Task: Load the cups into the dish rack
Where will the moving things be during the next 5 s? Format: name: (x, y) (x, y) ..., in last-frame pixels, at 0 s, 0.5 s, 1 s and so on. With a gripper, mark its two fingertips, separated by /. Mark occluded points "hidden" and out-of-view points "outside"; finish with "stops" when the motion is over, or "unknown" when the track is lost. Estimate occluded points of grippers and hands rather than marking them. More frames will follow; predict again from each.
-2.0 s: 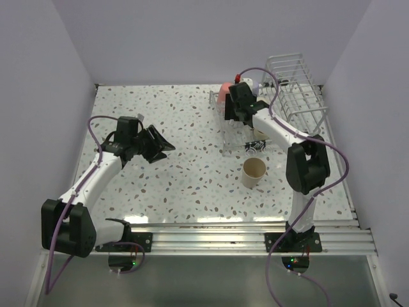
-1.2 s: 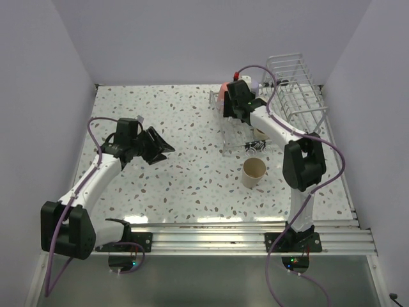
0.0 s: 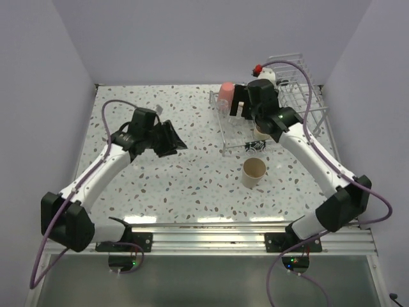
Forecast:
tall beige cup: (253, 173) (253, 173) (256, 176) (249, 164) (213, 104) (205, 92) (202, 90) (197, 86) (196, 86) (206, 83) (226, 86)
robot's left gripper: (177, 152)/(186, 147) (229, 158)/(238, 159) (242, 168)/(251, 170) (241, 161)/(241, 161) (194, 104)/(195, 104) (187, 95)/(187, 95) (185, 94)/(185, 94) (182, 90)/(182, 90) (184, 93)/(184, 92) (188, 100)/(186, 97) (185, 113)/(187, 105)
robot's right gripper: (235, 106)/(259, 108) (266, 117)/(292, 123) (274, 129)/(302, 135) (275, 119)/(303, 126) (230, 95)/(248, 103) (213, 85)/(224, 97) (211, 76)/(217, 91) (210, 78)/(214, 90) (210, 80)/(214, 90) (215, 79)/(220, 88) (237, 80)/(247, 88)

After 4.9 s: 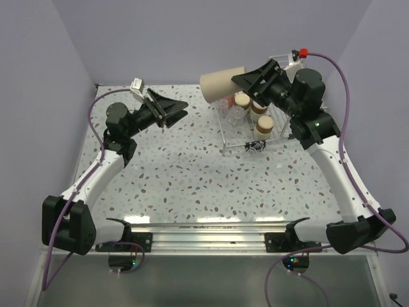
tall beige cup: (223, 84) (248, 103) (245, 119) (242, 123) (238, 126) (236, 128) stops
robot's left gripper: (186, 111)/(187, 103) (178, 127)/(185, 119) (177, 134)/(184, 128) (178, 137)/(185, 130) (178, 138)/(185, 132) (178, 140)/(186, 133) (178, 140)/(185, 133) (177, 142)/(185, 136) (177, 142)/(185, 136) (176, 141)/(184, 135) (169, 138)/(178, 132)
robot's right gripper: (235, 78)/(243, 87) (254, 98)/(269, 103) (250, 111)/(265, 115) (245, 118)/(259, 121) (240, 121)/(254, 124) (236, 120)/(251, 123) (234, 121)/(249, 123) (233, 123)/(248, 124) (234, 126)/(249, 125) (231, 128)/(254, 126) (242, 114)/(267, 115)

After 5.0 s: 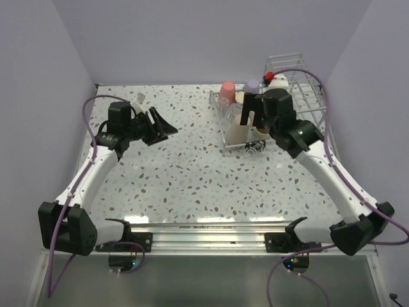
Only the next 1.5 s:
robot's left gripper: (168, 136)/(177, 130) (153, 124)/(164, 117) (120, 135)/(139, 129) (108, 152)/(131, 148)
robot's right gripper: (243, 113)/(269, 113) (273, 137)/(299, 137) (278, 162)/(301, 163) (272, 172)/(294, 171)

